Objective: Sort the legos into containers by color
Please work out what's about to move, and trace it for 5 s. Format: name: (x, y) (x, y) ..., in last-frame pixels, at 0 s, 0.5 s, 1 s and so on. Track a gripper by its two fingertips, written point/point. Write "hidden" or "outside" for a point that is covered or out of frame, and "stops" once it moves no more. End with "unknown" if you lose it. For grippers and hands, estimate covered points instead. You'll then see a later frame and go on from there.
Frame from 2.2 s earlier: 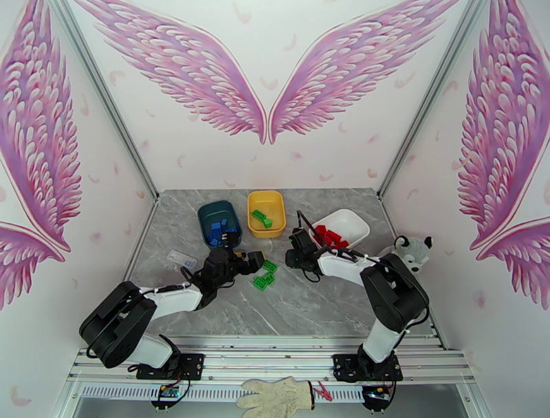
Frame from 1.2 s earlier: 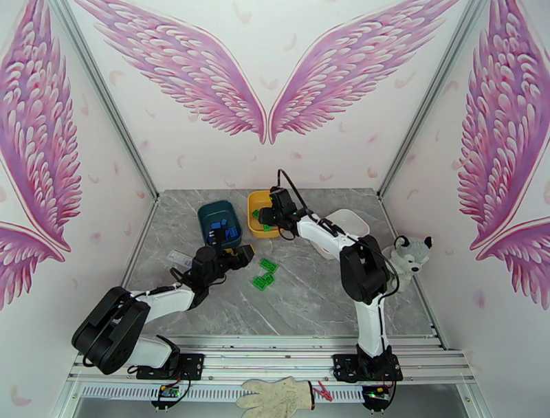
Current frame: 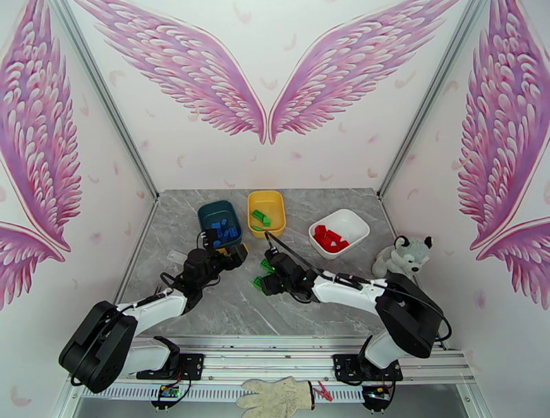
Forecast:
green lego brick: (260, 283) (260, 283) hidden hidden hidden hidden hidden hidden hidden (257, 216) hidden
left gripper: (223, 250)/(243, 245) (217, 249)/(237, 243) (215, 250)/(236, 243) (214, 250)/(235, 243) (212, 251)/(233, 243) (210, 252)/(230, 244) (210, 253)/(230, 245) (211, 254)/(230, 245) (214, 255)/(233, 247) (219, 256)/(238, 248) (222, 256)/(241, 248)
right gripper: (264, 289)/(267, 277) (257, 304)/(262, 292) (250, 292)/(255, 280) (247, 287)/(253, 275) (244, 292)/(251, 281) (243, 297)/(250, 287) (246, 296)/(252, 286) (249, 294)/(254, 286) (251, 278)/(256, 269) (255, 238)/(259, 229) (257, 227)/(261, 215)

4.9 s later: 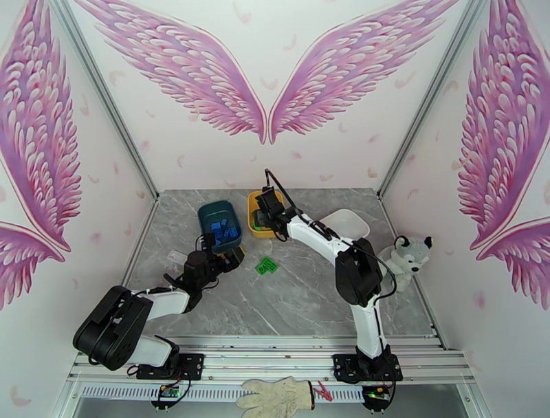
green lego brick: (269, 264) (269, 264) (269, 264) (269, 264) (269, 262) hidden hidden (272, 249) (272, 228) hidden (266, 223)
right gripper: (255, 222)/(260, 210) (265, 247)/(269, 236) (268, 282)/(272, 270) (267, 278)/(272, 265) (267, 271)/(272, 258) (262, 263)/(268, 255) (265, 264)/(271, 255) (269, 259)/(274, 249) (266, 236)/(272, 226) (257, 230)/(262, 221) (256, 254)/(261, 244)

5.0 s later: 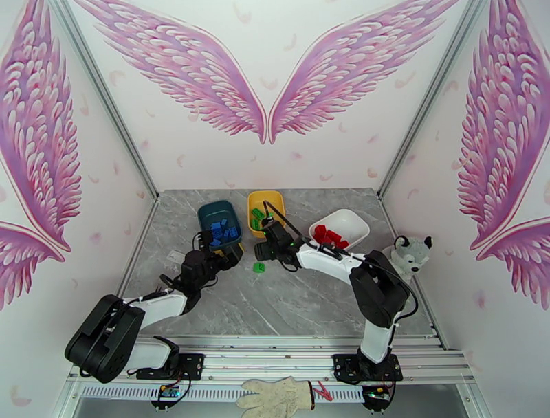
small green lego brick: (259, 267) hidden hidden hidden hidden hidden (260, 221) stops
left gripper: (219, 252)/(240, 244) (219, 252)/(240, 244) (219, 252)/(240, 244) (220, 253)/(240, 245) (221, 255)/(240, 247) (215, 250)/(236, 244) (201, 253)/(224, 244) (171, 248)/(193, 231) (161, 243)/(186, 227) (160, 238)/(190, 227) (160, 235)/(193, 228)
right gripper: (256, 255)/(261, 245) (255, 271)/(260, 260) (253, 272)/(258, 262) (252, 269)/(257, 261) (254, 256)/(259, 248) (255, 216)/(259, 207) (267, 236)/(273, 225) (299, 238)/(324, 233) (315, 239)/(347, 238) (323, 241)/(357, 242) (329, 242)/(363, 244)

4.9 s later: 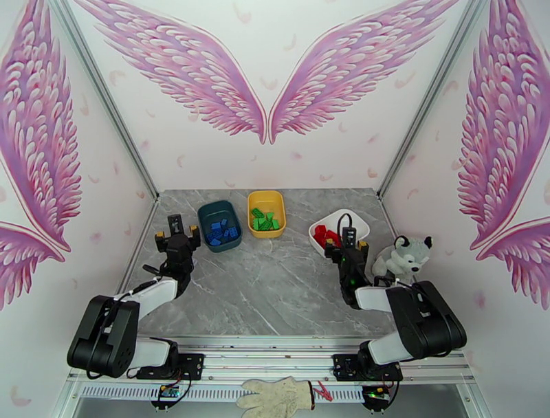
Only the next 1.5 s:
left gripper: (160, 234)/(193, 227) (159, 238)/(193, 231) (158, 242)/(192, 235) (157, 246)/(191, 239)

